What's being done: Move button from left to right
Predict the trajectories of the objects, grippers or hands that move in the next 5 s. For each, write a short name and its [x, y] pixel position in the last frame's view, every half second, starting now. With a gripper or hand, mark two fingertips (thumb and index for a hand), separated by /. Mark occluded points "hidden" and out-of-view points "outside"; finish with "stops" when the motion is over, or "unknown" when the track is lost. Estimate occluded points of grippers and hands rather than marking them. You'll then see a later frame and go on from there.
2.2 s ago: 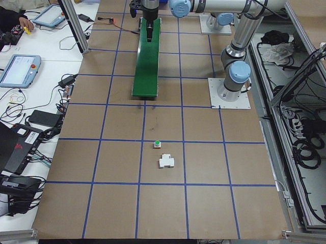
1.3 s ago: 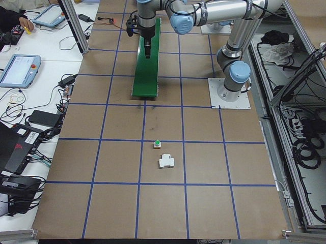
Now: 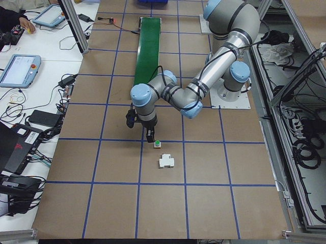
green push button: [157, 144] [157, 144] [157, 144] [157, 144] [157, 144] [157, 142] [155, 138] [154, 134] [151, 121] [147, 104] [142, 87]
human hand: [27, 28]/[31, 33] [24, 21]/[26, 25] [21, 16]/[23, 19] outside [11, 28]/[9, 32] [10, 28]/[9, 32] [10, 29]/[8, 32] [10, 29]/[8, 32] outside outside outside
robot's left gripper: [153, 141]/[153, 126] [152, 147]/[153, 132] [152, 151]/[153, 136] [155, 150]/[155, 136] [158, 152]/[158, 140] [159, 149]/[159, 145] [159, 146]/[159, 146] [159, 140]/[159, 140] [152, 113]/[152, 113] [144, 87]/[144, 87] [143, 83]/[143, 83]

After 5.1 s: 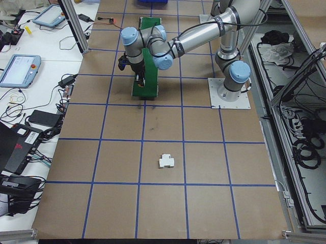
green push button: [141, 82] [140, 84] [140, 85] [140, 84] [141, 80] [142, 73] [144, 65] [144, 59] [145, 52] [146, 46] [146, 40]
robot's left gripper: [143, 84]/[143, 84] [143, 86]/[143, 86] [143, 88]/[143, 88] [142, 91]/[144, 84] [142, 87]/[144, 76] [151, 66]/[152, 56] [153, 57]/[153, 46] stops
robot's right gripper: outside outside outside outside outside outside outside [148, 5]/outside [145, 16]/[144, 10] [145, 26]/[146, 21] [144, 32]/[146, 27]

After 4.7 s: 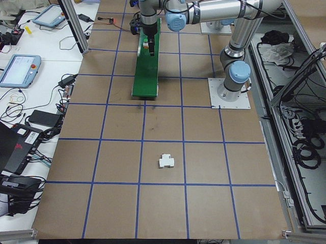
robot's right gripper: [144, 29]/[146, 24] [145, 34]/[146, 29] [147, 34]/[147, 34] [145, 32]/[145, 32] [140, 13]/[140, 13] outside outside outside outside outside outside

